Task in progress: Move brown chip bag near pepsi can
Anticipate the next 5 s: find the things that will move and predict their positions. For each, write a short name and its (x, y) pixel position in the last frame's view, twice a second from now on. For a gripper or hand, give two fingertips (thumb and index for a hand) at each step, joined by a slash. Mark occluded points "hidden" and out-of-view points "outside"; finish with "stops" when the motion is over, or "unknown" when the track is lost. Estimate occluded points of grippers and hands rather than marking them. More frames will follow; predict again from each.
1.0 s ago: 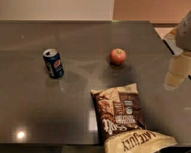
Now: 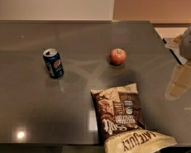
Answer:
brown chip bag: (126, 122) (126, 122) (126, 122) (126, 122) (126, 122) (125, 122) (122, 118) (117, 107) (110, 99) (103, 89) (94, 83)
robot gripper: (165, 46)/(167, 98) (161, 58)/(167, 115) (154, 69)/(165, 135) (149, 78)/(164, 149) (145, 83)/(162, 151) (141, 88)/(160, 152) (139, 94)/(152, 148) (140, 102)/(144, 126) (136, 103)/(138, 112) (124, 92)/(124, 102) (113, 84)/(113, 94)
human hand on the right: outside outside outside outside outside (97, 2)/(98, 4) (108, 9)/(110, 12) (62, 14)/(63, 17) (35, 18)/(39, 20) (47, 9)/(50, 12) outside

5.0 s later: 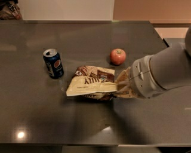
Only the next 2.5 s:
brown chip bag: (94, 83) (87, 80) (84, 78) (84, 76) (85, 80) (86, 85)
robot gripper: (113, 84)/(113, 94) (106, 79)/(106, 90) (102, 76)/(102, 86) (103, 74)/(103, 84) (101, 65)/(108, 93) (100, 57)/(112, 102)

